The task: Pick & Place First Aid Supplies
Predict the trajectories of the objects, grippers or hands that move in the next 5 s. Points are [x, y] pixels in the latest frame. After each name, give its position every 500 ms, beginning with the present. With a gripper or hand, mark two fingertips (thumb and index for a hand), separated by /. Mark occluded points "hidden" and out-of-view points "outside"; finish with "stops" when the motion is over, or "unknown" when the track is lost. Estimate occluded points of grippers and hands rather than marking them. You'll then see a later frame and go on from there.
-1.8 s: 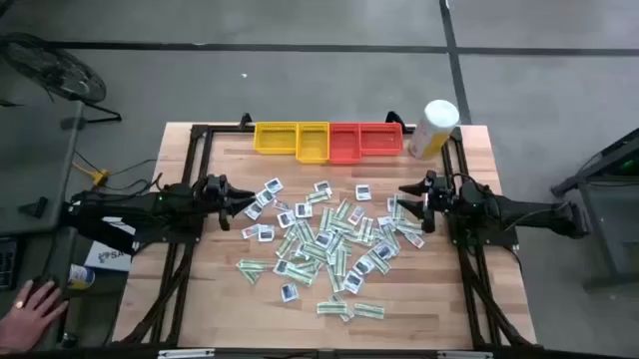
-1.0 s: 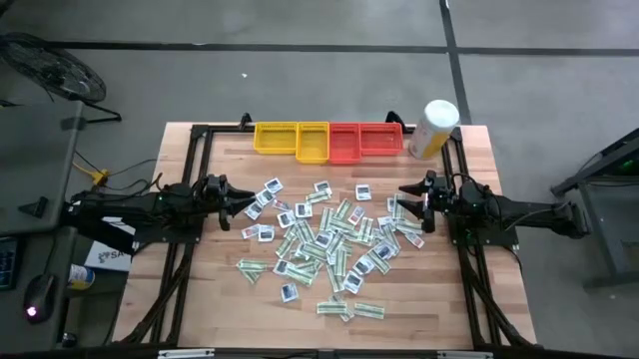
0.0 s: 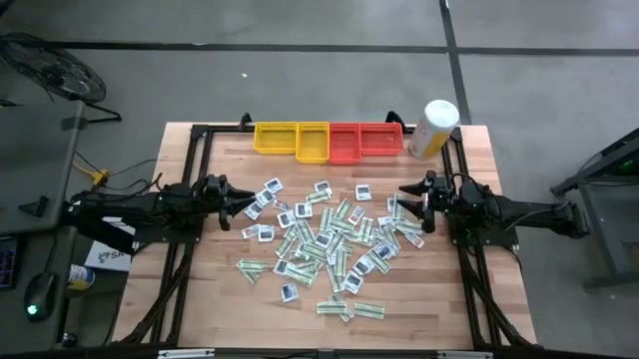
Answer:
robot's right gripper: [397, 201]/[398, 189] [397, 201]/[398, 189] [397, 201]/[398, 189] [397, 201]/[398, 189] [397, 200]/[399, 188] [401, 192]/[404, 184] [398, 192]/[404, 182] [401, 190]/[407, 180] [403, 192]/[413, 187] [403, 194]/[415, 193] [395, 196]/[406, 197]

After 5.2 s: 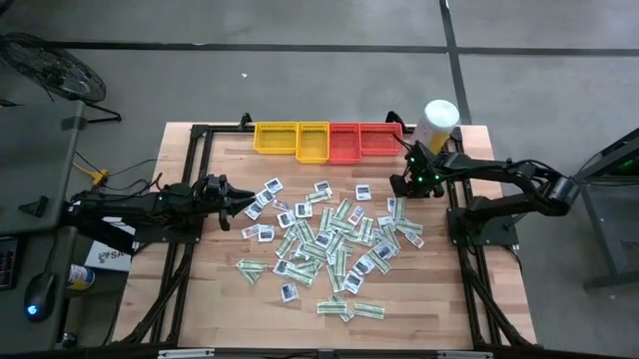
green and white bandage strip: [398, 207] [398, 207] [397, 203] [396, 182] [395, 160] hidden hidden [387, 138] hidden hidden hidden
hand on the left: outside outside outside outside outside [399, 357]/[413, 351] [386, 351]/[405, 330] [376, 342]/[392, 319] outside outside outside
robot's right gripper: [395, 196]/[405, 197] [397, 198]/[402, 198] [399, 198]/[399, 198] [396, 188]/[396, 188] [394, 150]/[394, 150] [380, 126]/[380, 126] [378, 123]/[378, 123] [380, 132]/[380, 132] [378, 135]/[377, 129] [376, 145]/[382, 139] [385, 173]/[393, 169]

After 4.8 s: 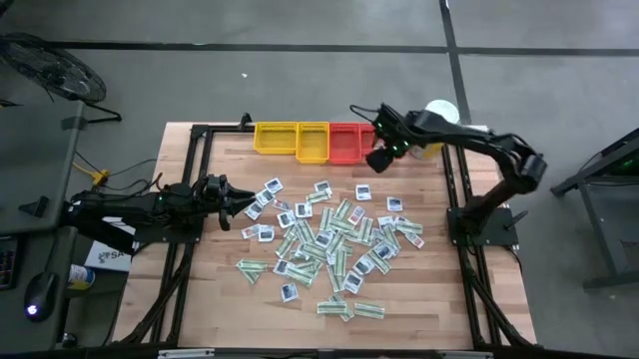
robot's right gripper: [381, 162]/[388, 157] [385, 195]/[392, 194] [399, 219]/[406, 217] [417, 226]/[426, 225] [418, 226]/[426, 225] [414, 228]/[422, 228] [414, 227]/[421, 228] [419, 228]/[420, 228] [414, 224]/[414, 224] [411, 198]/[411, 198] [394, 153]/[394, 153]

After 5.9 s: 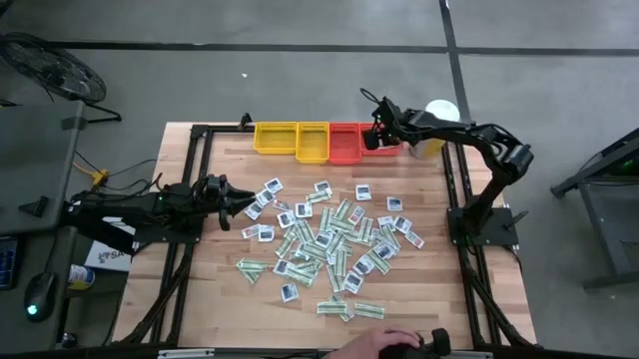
blue and white square packet: [394, 203] [394, 203] [394, 203] [394, 203] [394, 203] hidden hidden hidden [363, 150] [344, 142] [346, 147]
hand on the left: [384, 357]/[418, 344] outside outside outside outside outside outside outside outside [355, 354]/[370, 329] [343, 348]/[359, 326]
robot's right gripper: [386, 137]/[386, 137] [381, 138]/[388, 137] [385, 164]/[391, 161] [400, 198]/[401, 192] [398, 202]/[400, 195] [397, 204]/[399, 197] [397, 200]/[398, 199] [385, 190]/[385, 190] [359, 151]/[359, 150] [347, 144]/[347, 144] [349, 147]/[350, 146]

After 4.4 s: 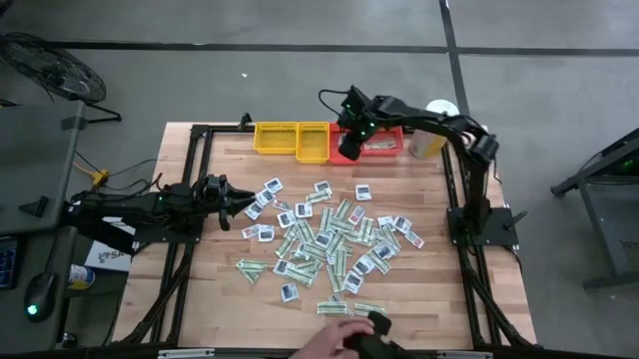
blue and white square packet: [343, 141] [346, 147] [346, 149] stops
hand on the left: [357, 355]/[372, 330] [343, 348]/[359, 326] outside outside outside outside outside outside outside outside outside
robot's right gripper: [347, 143]/[347, 143] [350, 146]/[350, 146] [349, 150]/[351, 144] [353, 147]/[356, 140] [360, 170]/[363, 164] [380, 199]/[383, 192] [383, 222]/[385, 216] [389, 234]/[393, 231] [397, 226]/[402, 223] [405, 218]/[409, 212] [406, 222]/[409, 215]

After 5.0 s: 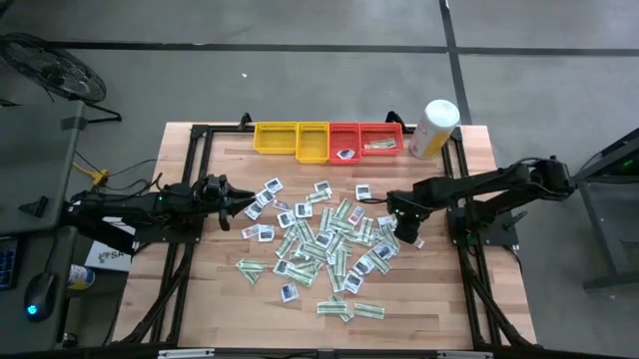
blue and white square packet: [402, 224] [402, 224] [401, 224] [400, 223] [400, 222] [393, 212] [375, 197] [347, 166] [321, 138] hidden [315, 149]
robot's right gripper: [406, 222]/[409, 215] [407, 225]/[411, 219] [405, 225]/[408, 219] [405, 229]/[408, 224] [406, 226]/[406, 226] [393, 215]/[393, 215] [375, 198]/[375, 198] [348, 166]/[348, 166] [321, 138]/[321, 138] [319, 137]/[320, 136] [318, 134]/[323, 131]

